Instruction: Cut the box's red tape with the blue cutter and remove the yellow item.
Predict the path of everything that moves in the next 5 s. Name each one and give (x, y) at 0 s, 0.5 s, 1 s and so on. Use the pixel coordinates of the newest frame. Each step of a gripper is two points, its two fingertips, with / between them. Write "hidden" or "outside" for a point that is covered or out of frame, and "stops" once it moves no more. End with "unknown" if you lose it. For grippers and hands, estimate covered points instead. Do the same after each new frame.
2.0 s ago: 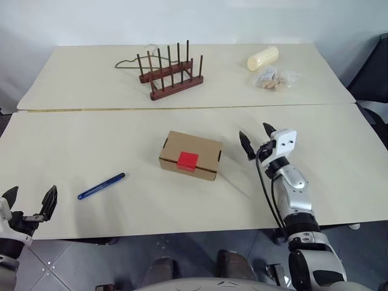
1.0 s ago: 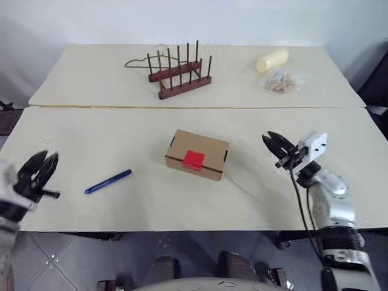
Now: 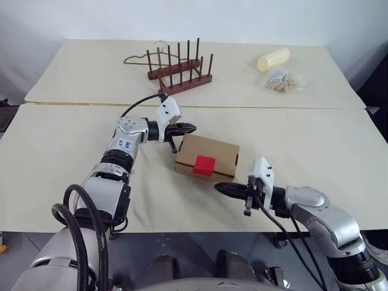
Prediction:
cardboard box with red tape: (207, 158) (214, 164) (214, 163) (213, 162) (211, 163) (210, 164) (205, 163) (202, 164) (212, 164) stops
blue cutter: hidden (104, 184) (105, 182) hidden hidden (101, 185) (96, 188) (96, 192) (162, 190) (189, 200) (210, 207)
left gripper: (196, 127)/(196, 129) (193, 164)/(193, 165) (194, 172)/(194, 173) (166, 173)/(168, 177) (110, 179)/(118, 193) (53, 185)/(69, 209) (86, 178)/(99, 199) (91, 194)/(92, 199) (157, 187)/(156, 193) (184, 198)/(183, 203) (206, 206)/(205, 210)
right gripper: (215, 187)/(215, 186) (232, 161)/(232, 158) (230, 147)/(230, 145) (239, 142)/(240, 137) (239, 163)/(240, 141) (239, 184)/(240, 144) (247, 202)/(246, 162) (249, 198)/(249, 158) (252, 217)/(246, 173) (242, 213)/(239, 192) (233, 206)/(233, 204)

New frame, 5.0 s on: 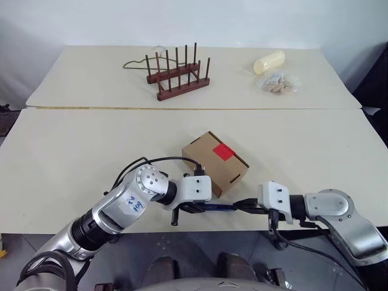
right gripper: (233, 206)/(233, 204) (229, 205)/(229, 203) (234, 206)/(234, 205) (237, 204)/(237, 202) (241, 197)/(241, 195) (233, 211)/(233, 209) (228, 211)/(227, 207) (228, 210)/(227, 207) (227, 209)/(227, 206) (226, 207)/(226, 205) (224, 209)/(224, 206)

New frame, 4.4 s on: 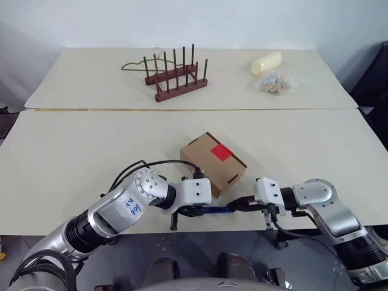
blue cutter: (209, 210) (209, 210) (209, 210) (209, 210) (211, 207) (218, 195) (228, 168) stops
left gripper: (204, 209)/(203, 213) (204, 209)/(203, 213) (204, 209)/(203, 213) (204, 209)/(203, 213) (204, 205)/(203, 210) (209, 192)/(209, 197) (219, 164)/(218, 170) (223, 164)/(222, 170) (223, 164)/(222, 170) (221, 162)/(220, 169) (219, 161)/(218, 170)
right gripper: (227, 207)/(227, 205) (225, 208)/(225, 206) (222, 210)/(222, 207) (218, 212)/(218, 208) (242, 199)/(243, 188) (263, 188)/(267, 172) (252, 175)/(255, 167) (236, 171)/(238, 167) (232, 172)/(232, 169) stops

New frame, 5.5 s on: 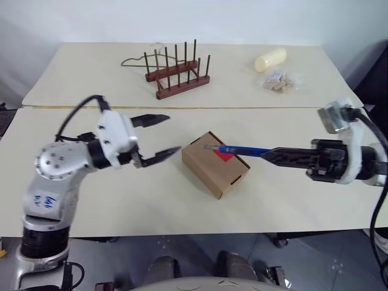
blue cutter: (246, 151) (269, 136) (263, 130) (249, 137) (246, 140) (244, 139) (244, 139) (248, 143) (250, 147) stops
left gripper: (170, 117)/(181, 147) (194, 138)/(197, 149) (210, 148)/(210, 150) (213, 149)/(213, 151) (210, 150)/(210, 151) (209, 150)/(209, 152) (209, 151)/(209, 153) (209, 151)/(209, 153) (210, 152)/(210, 153) (214, 152)/(214, 153) (216, 152)/(216, 153)
right gripper: (260, 156)/(261, 153) (281, 142)/(283, 139) (270, 136)/(272, 132) (252, 141)/(254, 138) (249, 145)/(250, 143) (247, 144)/(248, 141) (246, 144)/(247, 142) (252, 149)/(253, 146) (254, 156)/(255, 153) (255, 154)/(255, 151) (258, 156)/(259, 154)

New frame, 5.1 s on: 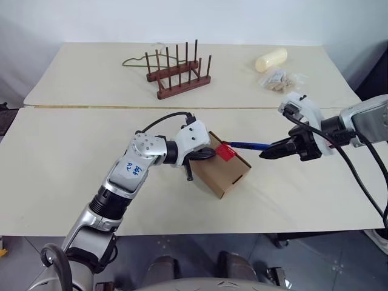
blue cutter: (251, 146) (244, 144) (248, 149) (255, 154) (255, 155) (249, 154) (258, 161) (266, 167) (282, 151) (277, 139) (283, 135)
left gripper: (216, 152)/(216, 153) (216, 152)/(216, 154) (216, 153)/(216, 155) (216, 153)/(216, 155) (216, 153)/(216, 155) (216, 153)/(216, 155) (216, 153)/(216, 155) (216, 153)/(216, 155) (212, 152)/(212, 154) (198, 151)/(198, 153) (168, 164)/(168, 166)
right gripper: (259, 156)/(260, 154) (250, 153)/(250, 150) (258, 161)/(258, 159) (266, 171)/(267, 169) (266, 174)/(267, 171) (259, 171)/(260, 169) (270, 178)/(270, 176) (280, 186)/(281, 183) (295, 173)/(296, 170) (283, 157)/(287, 154) (281, 148)/(292, 139)

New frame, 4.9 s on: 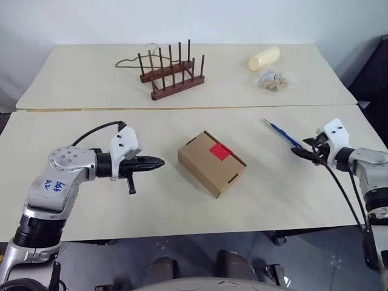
cardboard box with red tape: (212, 164) (212, 164) (208, 170) (202, 173) (202, 173) (202, 173) (203, 173) (205, 173) (210, 174) stops
left gripper: (164, 162)/(164, 164) (182, 175)/(182, 176) (186, 169)/(186, 171) (178, 172)/(178, 173) (191, 169)/(191, 171) (204, 167)/(204, 169) (204, 169)/(204, 171) (204, 172)/(204, 174) (203, 173)/(203, 175) (202, 173)/(202, 175) (200, 174)/(200, 176)
right gripper: (290, 149)/(303, 140) (245, 145)/(249, 137) (229, 170)/(229, 167) (224, 180)/(224, 178) (219, 176)/(219, 174) (213, 172)/(213, 170) (222, 174)/(222, 173) (222, 174)/(232, 162) (233, 181)/(243, 162) (240, 173)/(240, 172) (236, 172)/(236, 170)

